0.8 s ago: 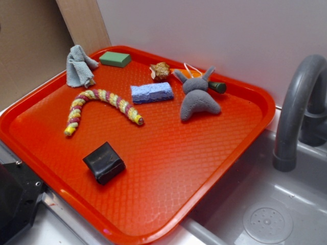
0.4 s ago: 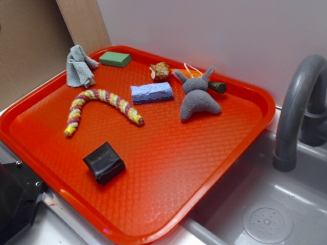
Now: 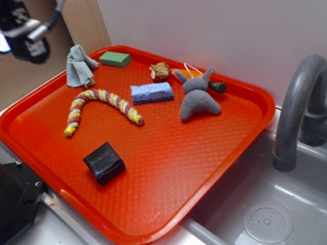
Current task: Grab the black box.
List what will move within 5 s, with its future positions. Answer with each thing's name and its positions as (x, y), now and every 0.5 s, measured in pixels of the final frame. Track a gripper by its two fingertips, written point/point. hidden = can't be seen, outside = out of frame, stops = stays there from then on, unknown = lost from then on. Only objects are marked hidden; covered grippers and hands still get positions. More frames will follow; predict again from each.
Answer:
black box: (104, 163) (104, 163) (104, 163) (104, 163) (104, 163) (116, 152) (136, 133) (122, 113) (117, 104) stops
blue sponge: (152, 93) (152, 93) (152, 93) (152, 93) (152, 93) (152, 93) (152, 93) (154, 89) (156, 86) stops
robot's right gripper: (11, 52)/(39, 58) (19, 100)/(64, 95) (29, 128)/(77, 114) (55, 148)/(101, 136) (65, 169)/(110, 158) (103, 167)/(146, 157) (119, 160)/(152, 154) (86, 108)/(99, 108) (73, 68)/(85, 76) (73, 70)/(93, 85) (106, 89)/(128, 102)

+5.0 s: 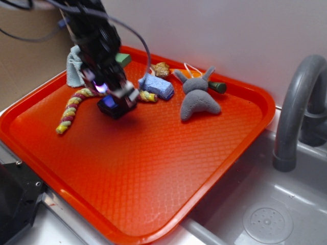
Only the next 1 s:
black box: (117, 104) (113, 96) (86, 70)
multicolored twisted rope: (101, 103) (115, 93) (123, 88)
blue sponge: (156, 86) (163, 80) (168, 77)
brown seashell: (160, 71) (160, 64) (160, 60)
orange toy carrot: (197, 80) (202, 82) (205, 83)
robot's right gripper: (106, 89)/(128, 102) (130, 95)/(150, 108) (88, 68)/(104, 79)

